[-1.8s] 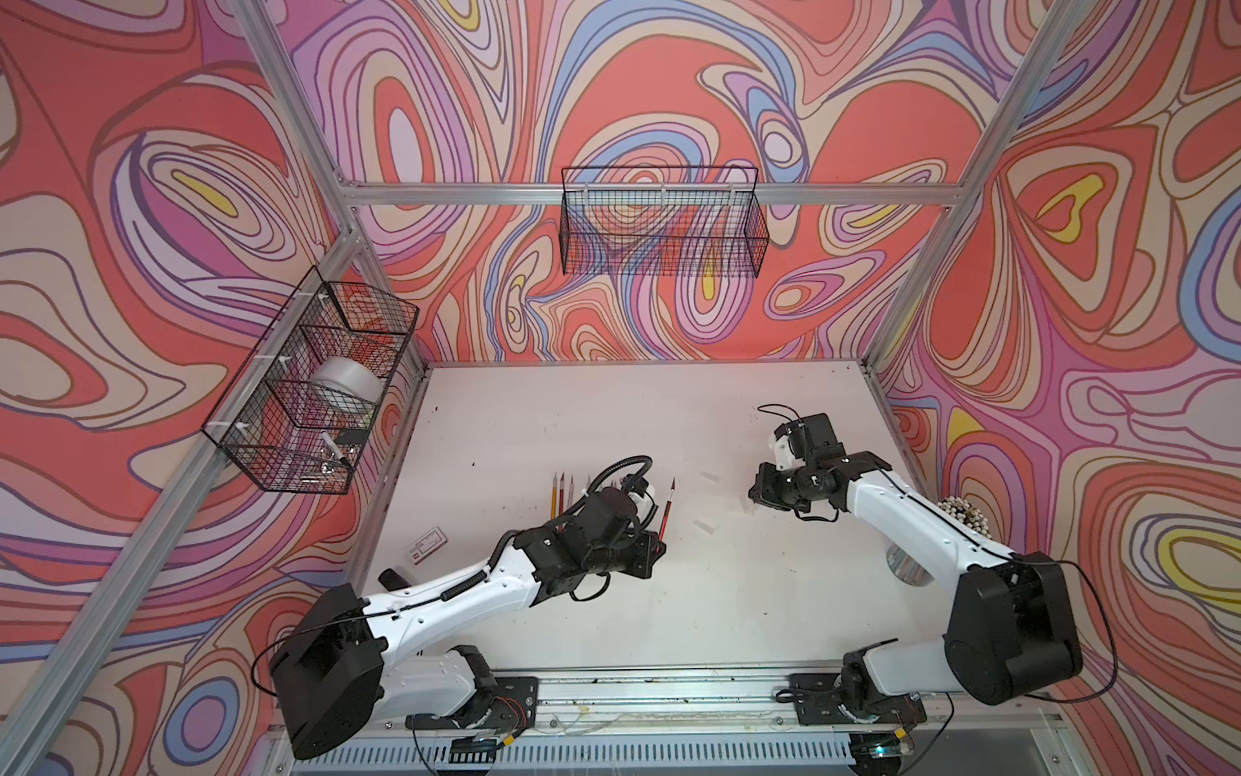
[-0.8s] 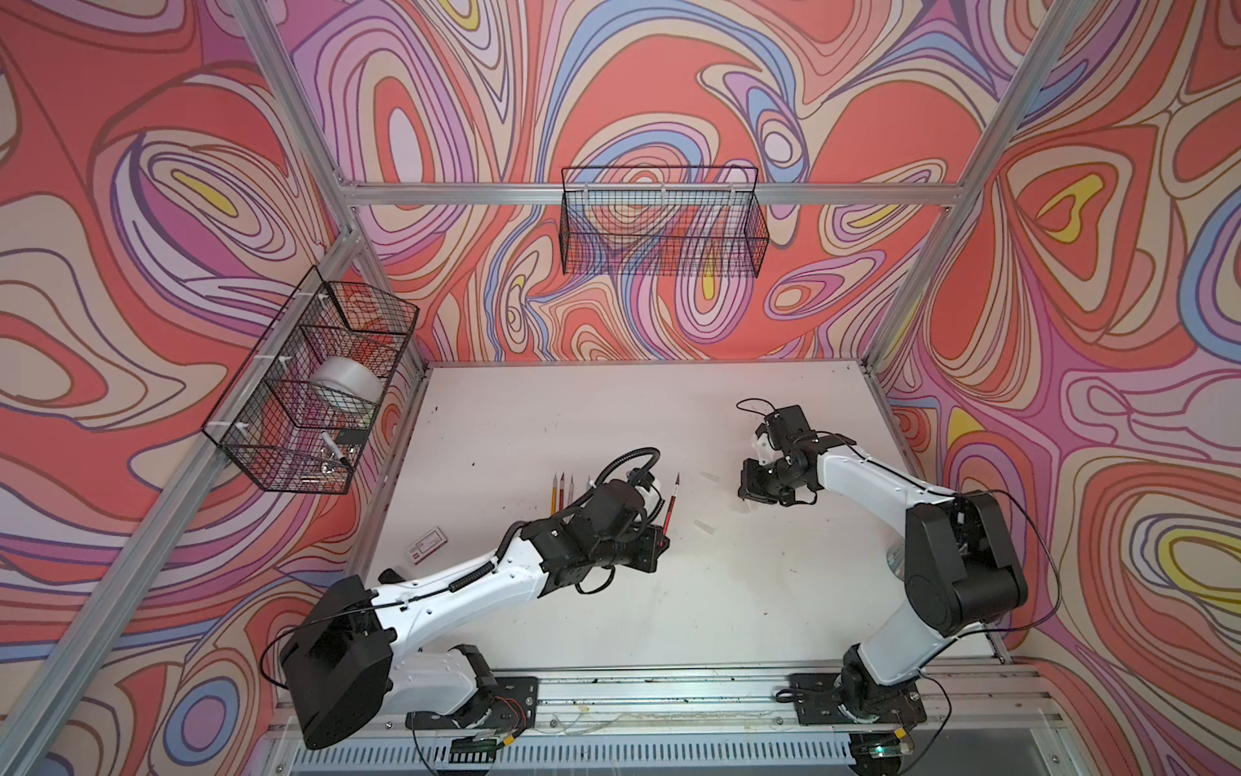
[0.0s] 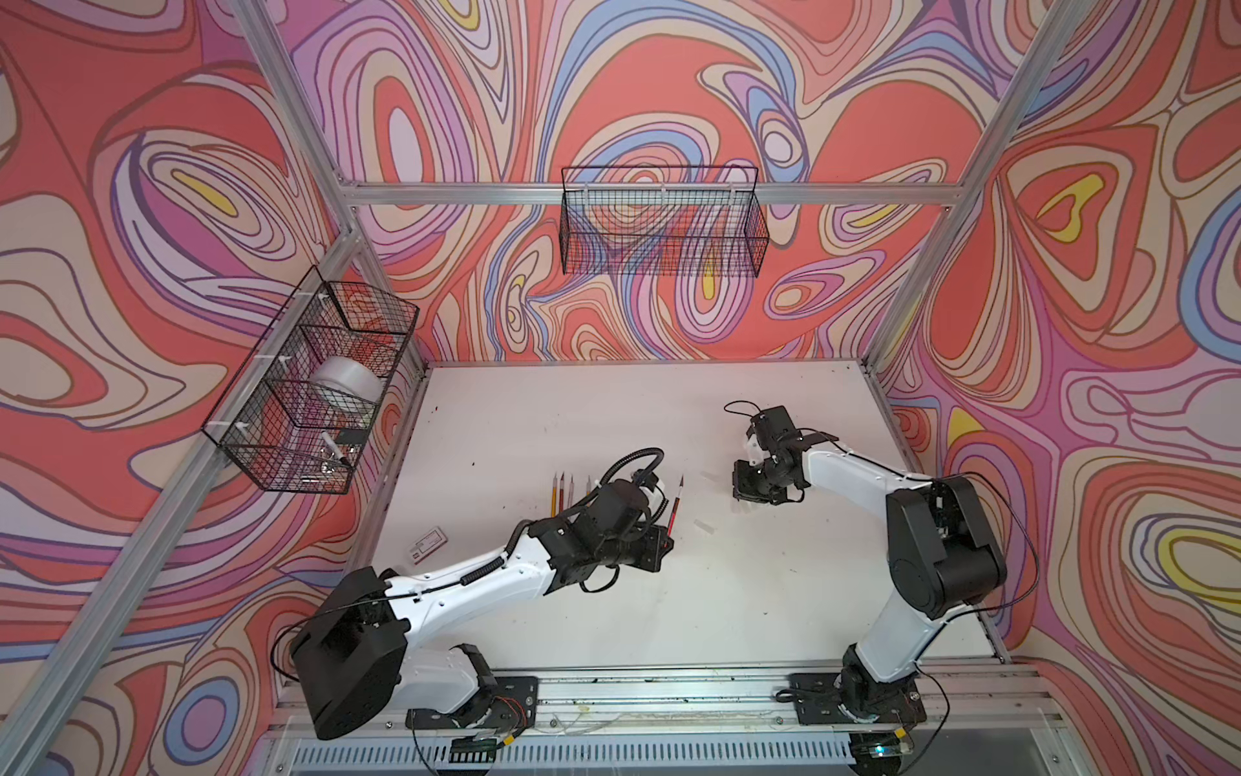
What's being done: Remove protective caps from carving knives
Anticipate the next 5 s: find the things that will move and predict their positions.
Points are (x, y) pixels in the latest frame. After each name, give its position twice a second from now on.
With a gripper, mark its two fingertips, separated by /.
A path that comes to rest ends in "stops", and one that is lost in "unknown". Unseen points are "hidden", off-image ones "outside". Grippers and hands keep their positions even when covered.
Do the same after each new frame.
robot's right gripper: (734, 494)/(738, 495) (731, 495)/(735, 496) (730, 496)/(736, 497) (725, 492)/(734, 493) (708, 480)/(722, 479) (706, 480)/(720, 479) (705, 480)/(711, 479) (711, 499)/(716, 499) (714, 509)/(724, 510) (714, 506)/(725, 505) (705, 521)/(717, 519)

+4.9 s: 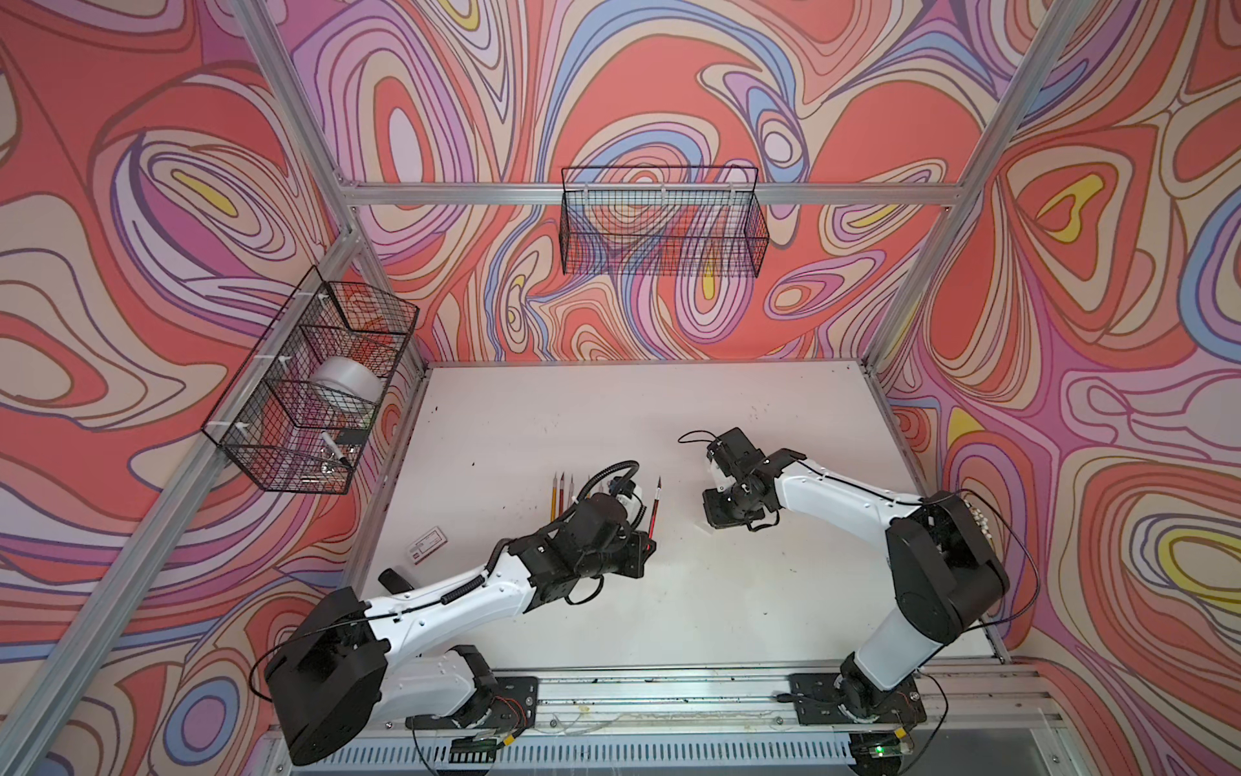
robot's right gripper: (708, 520)/(720, 518) (702, 530)/(713, 527) (705, 524)/(712, 523) (701, 511)/(707, 511) (703, 506)/(710, 507) (700, 507)/(713, 507) (707, 504)/(724, 504) (699, 513)/(736, 513) (701, 511)/(743, 509) (705, 524)/(746, 521) (705, 526)/(746, 523)

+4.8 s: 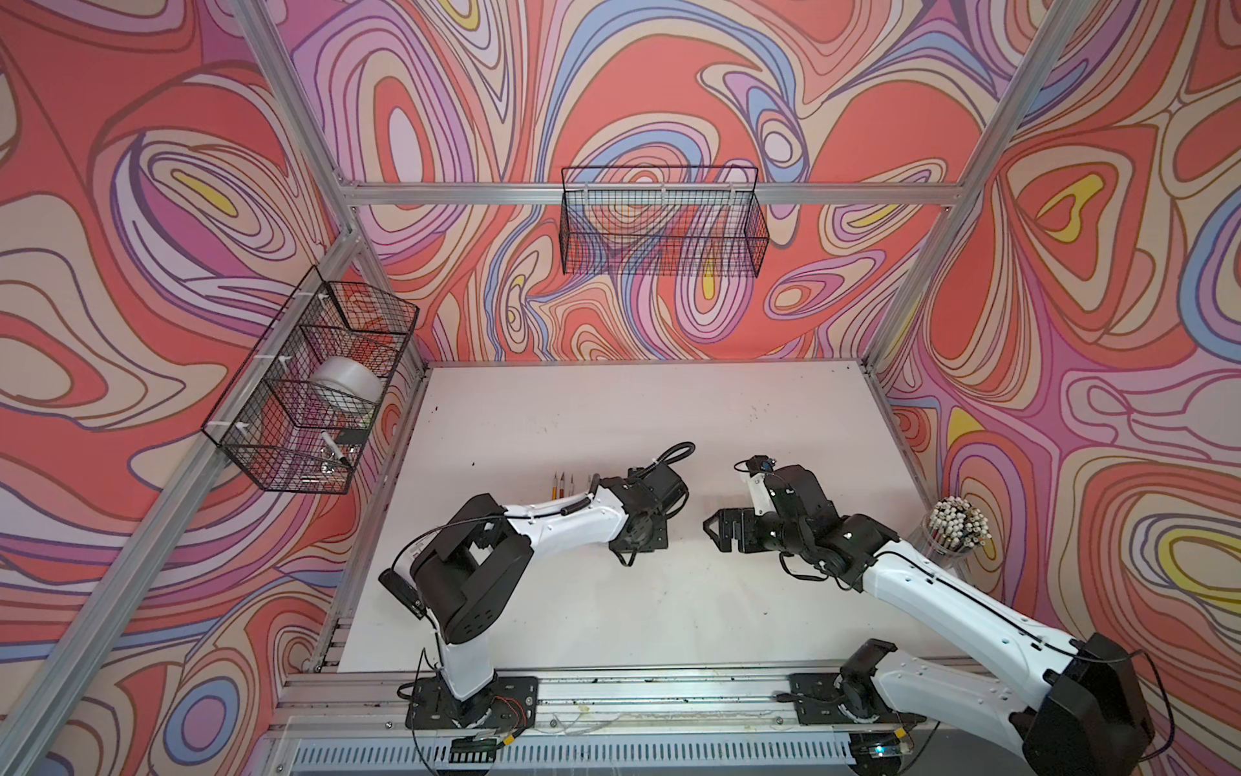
robot's left gripper: (643, 540)/(645, 540) (639, 543)/(643, 543) (636, 544)/(641, 544) (636, 530)/(646, 530) (643, 506)/(669, 506) (621, 505)/(656, 506) (576, 489)/(616, 488) (511, 484)/(553, 479) (489, 479)/(533, 480) stops
robot's right gripper: (705, 526)/(747, 523) (705, 526)/(746, 522) (704, 525)/(746, 522) (707, 522)/(750, 520) (719, 500)/(765, 500) (746, 477)/(797, 479) (798, 465)/(850, 475) (799, 459)/(847, 469) (793, 445)/(838, 452) stops

